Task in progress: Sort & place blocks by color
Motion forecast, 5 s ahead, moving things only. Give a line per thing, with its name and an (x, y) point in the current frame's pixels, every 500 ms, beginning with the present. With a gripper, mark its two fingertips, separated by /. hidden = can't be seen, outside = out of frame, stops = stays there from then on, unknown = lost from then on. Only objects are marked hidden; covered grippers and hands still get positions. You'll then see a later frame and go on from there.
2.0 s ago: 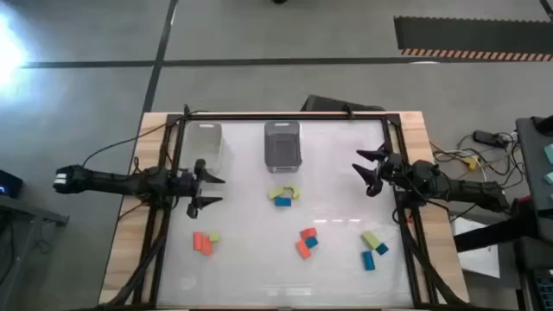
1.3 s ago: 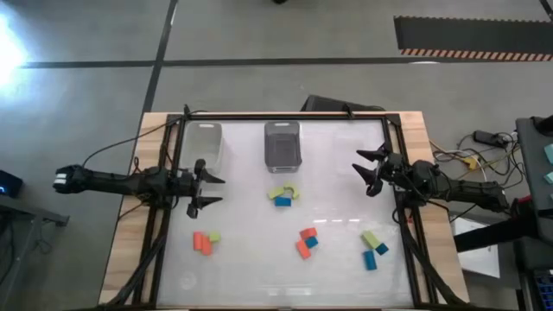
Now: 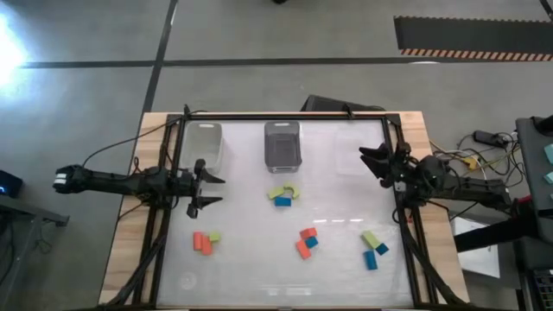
robot's left gripper: (227, 185)/(225, 199) (215, 154)/(214, 164) (197, 142)/(192, 152) (222, 150)/(222, 159) (231, 167)/(233, 168) (238, 174)/(240, 174) (245, 176)/(247, 176) (237, 157)/(238, 157) (228, 147)/(229, 147) stops
robot's right gripper: (352, 158)/(352, 151) (338, 143)/(342, 136) (323, 148)/(330, 144) (319, 157)/(330, 151) (316, 172)/(326, 166) (311, 179)/(322, 174) (293, 184)/(304, 180) (287, 190)/(297, 185) (290, 193)/(298, 188) (293, 191)/(296, 190) (296, 191)/(297, 190)

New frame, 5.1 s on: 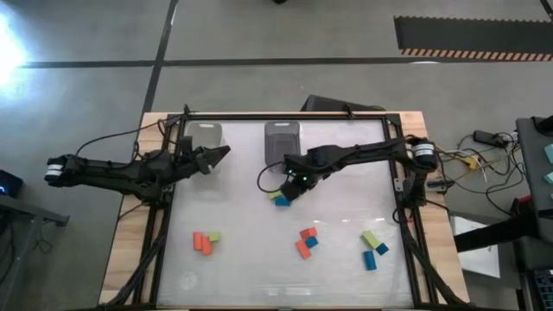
robot's left gripper: (229, 147)/(230, 148) (229, 145)/(230, 146) (228, 143)/(229, 144) (226, 140)/(226, 141) (226, 141)/(227, 141) (226, 141)/(227, 141) (226, 141)/(227, 141) (229, 145)/(229, 145) (244, 182)/(246, 182) (222, 221)/(224, 224) (195, 234)/(201, 235)
robot's right gripper: (298, 189)/(298, 188) (297, 156)/(297, 156) (285, 139)/(286, 139) (282, 144)/(282, 144) (282, 144)/(283, 143) (282, 145)/(283, 144) (282, 146)/(285, 144) (289, 142)/(293, 138) (297, 128)/(300, 124) (299, 128)/(301, 125) (299, 132)/(301, 129)

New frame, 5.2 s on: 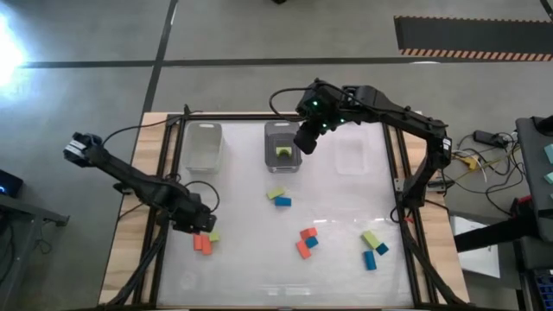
red cylinder block: (198, 241) (198, 241) (199, 240) (202, 237) (205, 233) (217, 215) (237, 186) (254, 169) (264, 165) (267, 162) (276, 162)
robot's left gripper: (192, 233)/(198, 234) (191, 234)/(202, 236) (192, 235)/(202, 236) (193, 235)/(202, 236) (198, 232)/(204, 234) (221, 203)/(226, 206) (244, 158)/(245, 164) (255, 155)/(255, 162) (267, 152)/(267, 159) (269, 151)/(269, 158) (267, 145)/(267, 156)
robot's right gripper: (299, 133)/(301, 130) (299, 134)/(301, 131) (299, 134)/(301, 131) (299, 133)/(301, 130) (301, 134)/(303, 131) (302, 147)/(303, 144) (275, 164)/(275, 160) (267, 173)/(265, 162) stops

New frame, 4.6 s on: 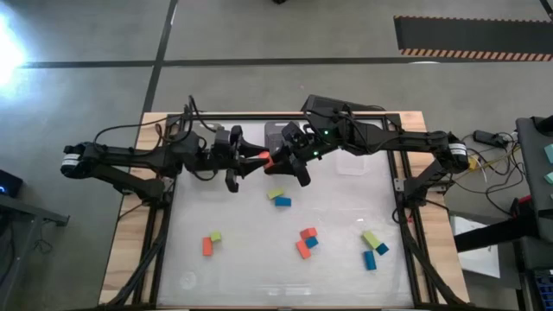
red cylinder block: (267, 162) (280, 162) (299, 160) (321, 156) (343, 152) (351, 150) (356, 149) stops
robot's left gripper: (269, 150)/(269, 158) (263, 142)/(263, 153) (259, 141)/(259, 152) (259, 141)/(259, 152) (257, 142)/(258, 152) (257, 145)/(258, 154) (246, 170)/(251, 178) (222, 212)/(227, 219) (210, 235)/(210, 246) (215, 230)/(217, 242) (217, 231)/(219, 243)
robot's right gripper: (266, 170)/(265, 165) (272, 170)/(272, 165) (328, 154)/(332, 150) (349, 153)/(354, 152) (349, 150)/(356, 149) (345, 145)/(354, 143) (333, 135)/(342, 133) (331, 133)/(339, 131) stops

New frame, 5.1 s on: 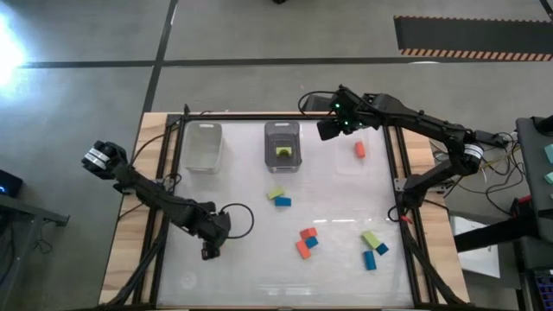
green cube: hidden hidden hidden hidden (226, 213) (238, 168) (250, 153) (260, 150) (264, 151) (264, 149) hidden
robot's left gripper: (217, 231)/(219, 243) (216, 230)/(218, 242) (215, 230)/(217, 241) (216, 232)/(217, 238) (227, 208)/(229, 214) (238, 161)/(238, 163) (250, 150)/(248, 150) (261, 150)/(260, 150) (264, 152)/(262, 151) (264, 150)/(261, 151) (253, 149)/(253, 152)
robot's right gripper: (329, 130)/(337, 128) (329, 131)/(337, 128) (329, 131)/(337, 128) (329, 131)/(337, 128) (305, 130)/(311, 124) (272, 153)/(274, 141) (261, 156)/(262, 143) (261, 156)/(262, 143) (262, 155)/(262, 146) (263, 154)/(264, 146) (281, 130)/(284, 125)

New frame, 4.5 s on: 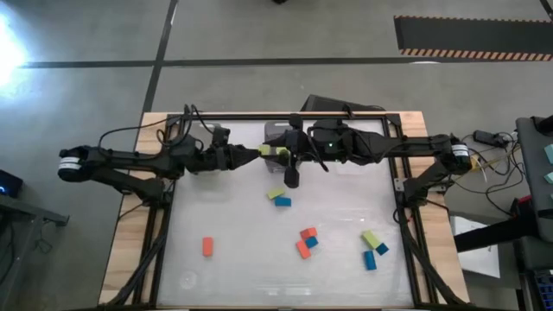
green cube: (264, 149) hidden hidden (287, 138) (286, 136) hidden hidden hidden (286, 134) stops
robot's left gripper: (264, 150)/(261, 151) (253, 149)/(253, 152) (237, 133)/(235, 137) (230, 126)/(228, 129) (232, 127)/(231, 130) (235, 134)/(236, 138) (238, 137)/(240, 141) (241, 144)/(242, 149) (241, 145)/(242, 150) (244, 146)/(246, 151) (246, 147)/(247, 152)
robot's right gripper: (263, 154)/(264, 146) (281, 130)/(284, 125) (285, 136)/(290, 133) (282, 140)/(287, 137) (280, 140)/(287, 135) (282, 141)/(288, 137) (286, 166)/(290, 159) (295, 191)/(296, 179) (286, 203)/(287, 191) (283, 204)/(284, 194) (283, 207)/(285, 198)

